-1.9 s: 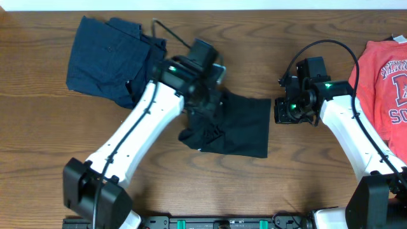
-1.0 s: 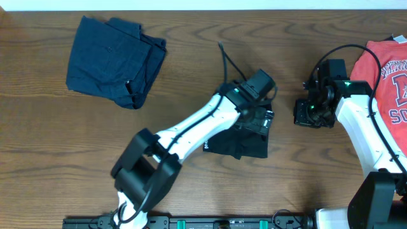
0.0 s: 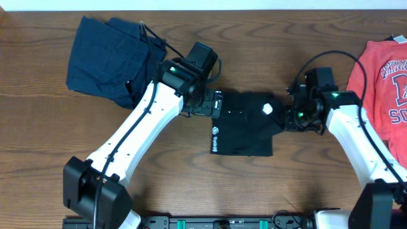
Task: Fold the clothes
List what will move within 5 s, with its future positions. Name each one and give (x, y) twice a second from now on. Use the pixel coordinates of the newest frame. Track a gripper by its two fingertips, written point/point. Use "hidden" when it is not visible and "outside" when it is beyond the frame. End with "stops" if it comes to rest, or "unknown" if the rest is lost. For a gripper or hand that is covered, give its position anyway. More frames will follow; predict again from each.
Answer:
black garment with white logo: (245, 123) (247, 124) (248, 125) (247, 126) (246, 127) (246, 128) (252, 129) (257, 129) (252, 123) (241, 112) (243, 109)
robot's left gripper: (187, 105)/(217, 111) (197, 112)/(226, 118) (217, 108)/(228, 112) (193, 116)/(213, 119) (188, 112)/(210, 111) (182, 113)/(208, 113) (172, 115)/(199, 112) (172, 114)/(199, 112) (171, 117)/(198, 114) (171, 117)/(198, 115) (180, 105)/(205, 101)
robot's right gripper: (283, 123)/(283, 123) (281, 120)/(298, 122) (267, 106)/(267, 106) (262, 117)/(262, 117) (262, 118)/(262, 118) (237, 104)/(237, 104) (264, 126)/(264, 126) (267, 111)/(267, 111) (246, 129)/(246, 129) (233, 97)/(233, 97) (246, 101)/(246, 101)

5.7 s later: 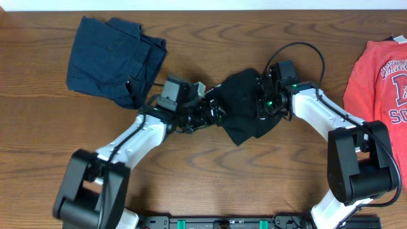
black garment with white logo: (246, 106) (246, 106) (246, 106) (246, 106) (246, 106) (249, 105) (247, 115) (211, 81) (131, 25) (107, 49) (107, 49)
robot's left gripper: (210, 122)/(229, 117) (224, 121)/(241, 112) (227, 120)/(242, 111) (221, 132)/(237, 119) (223, 121)/(242, 110) (233, 114)/(242, 109) (233, 121)/(234, 120) (205, 75)/(206, 75) (119, 28)/(120, 27) (109, 55)/(110, 53) (97, 76)/(102, 55)
robot's right gripper: (256, 111)/(256, 111) (256, 112)/(256, 112) (256, 112)/(256, 112) (256, 112)/(256, 112) (256, 112)/(256, 112) (256, 112)/(256, 112) (261, 118)/(261, 118) (286, 93)/(287, 94) stops

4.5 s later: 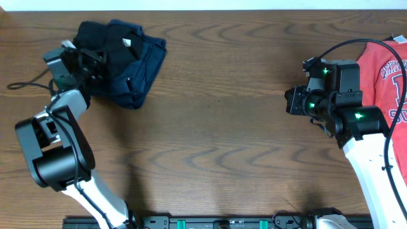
robot's left gripper: (109, 55)/(110, 53) (97, 76)/(102, 55) (83, 90)/(106, 78) (106, 133)/(143, 141) (102, 133)/(140, 140) (102, 133)/(139, 140) (102, 133)/(139, 140) (102, 133)/(140, 140) (102, 133)/(140, 140) (102, 133)/(140, 140) (98, 106)/(138, 116)
robot's right gripper: (286, 93)/(287, 94) (285, 94)/(286, 94) (281, 83)/(285, 83) (287, 97)/(324, 78) (283, 120)/(317, 105) (292, 115)/(331, 101) (282, 136)/(316, 124) (277, 137)/(309, 126) stops

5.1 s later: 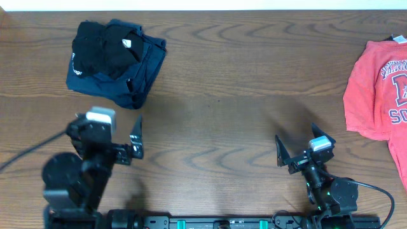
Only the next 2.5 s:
robot's left gripper: (101, 109)/(140, 118) (109, 127)/(146, 135) (119, 127)/(153, 135) stops

